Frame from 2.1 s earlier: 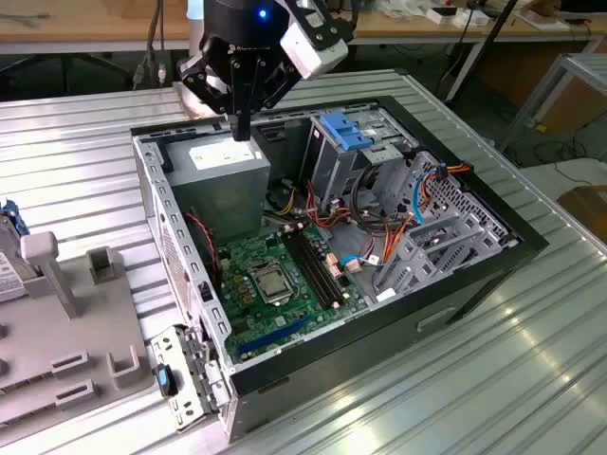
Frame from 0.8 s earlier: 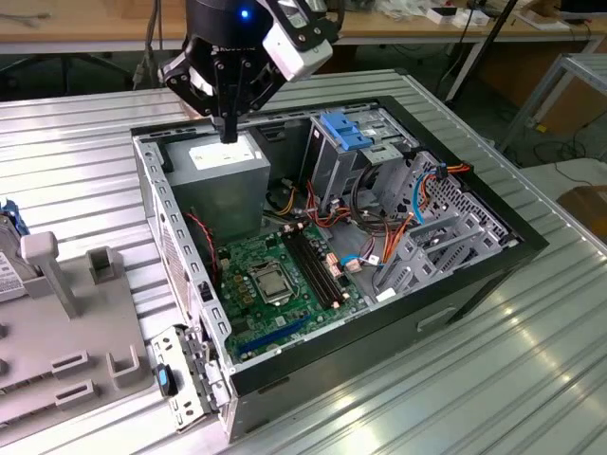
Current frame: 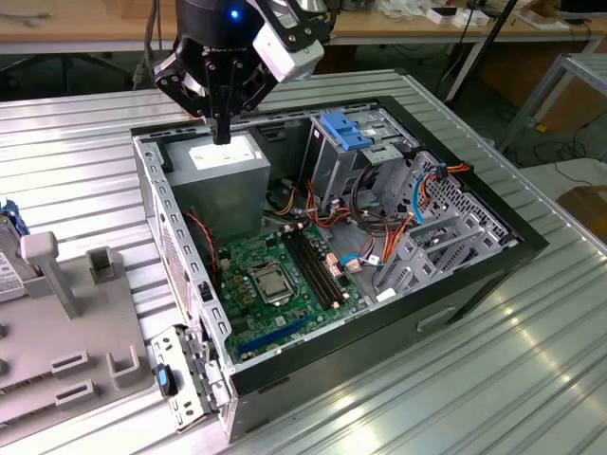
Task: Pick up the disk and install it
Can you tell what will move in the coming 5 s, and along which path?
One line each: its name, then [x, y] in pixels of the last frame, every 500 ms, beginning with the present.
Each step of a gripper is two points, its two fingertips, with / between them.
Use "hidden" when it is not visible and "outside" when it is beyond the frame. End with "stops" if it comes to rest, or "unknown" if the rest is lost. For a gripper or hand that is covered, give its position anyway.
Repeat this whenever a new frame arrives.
gripper: [220, 139]/[219, 139] [214, 140]/[213, 140] [209, 141]/[208, 141] [205, 142]/[204, 142] [201, 142]/[200, 142] [197, 143]/[197, 143] [192, 144]/[191, 144] [187, 145]/[187, 145] [182, 145]/[182, 146] [177, 146]/[176, 147] [172, 147]/[172, 147]

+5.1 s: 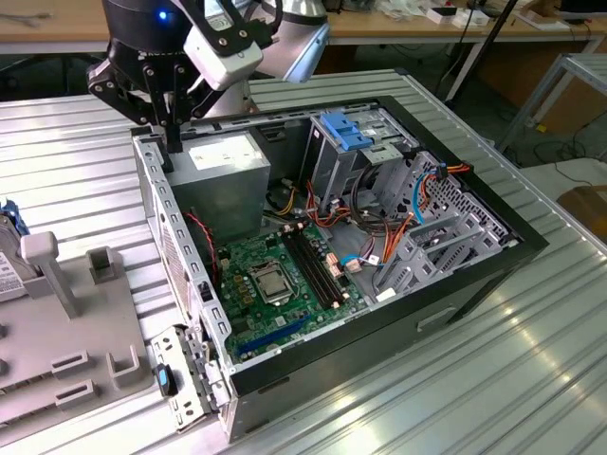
gripper: [171, 147]/[171, 147] [163, 149]/[162, 149] [157, 150]/[157, 150] [152, 151]/[151, 151] [145, 152]/[145, 152] [141, 153]/[140, 153] [135, 154]/[134, 154] [128, 155]/[128, 155] [123, 156]/[122, 156] [115, 158]/[115, 158] [110, 159]/[109, 159]

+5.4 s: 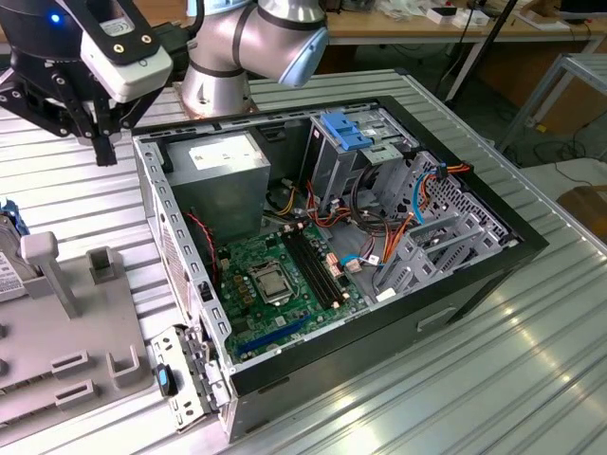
gripper: [105, 160]/[104, 160] [99, 161]/[98, 161] [91, 162]/[90, 162] [85, 163]/[84, 164] [78, 165]/[77, 165] [71, 166]/[70, 166] [61, 168]/[60, 168] [50, 170]/[50, 170] [41, 172]/[40, 172] [23, 175]/[22, 175] [1, 179]/[0, 179]

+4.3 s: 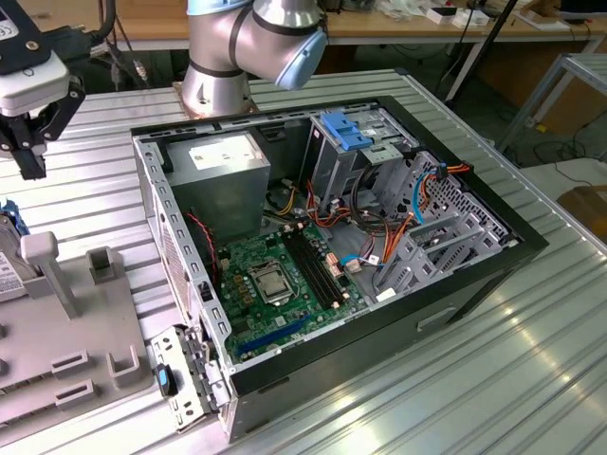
gripper: [31, 173]/[30, 174] [10, 177]/[9, 178] outside outside outside outside outside outside outside stops

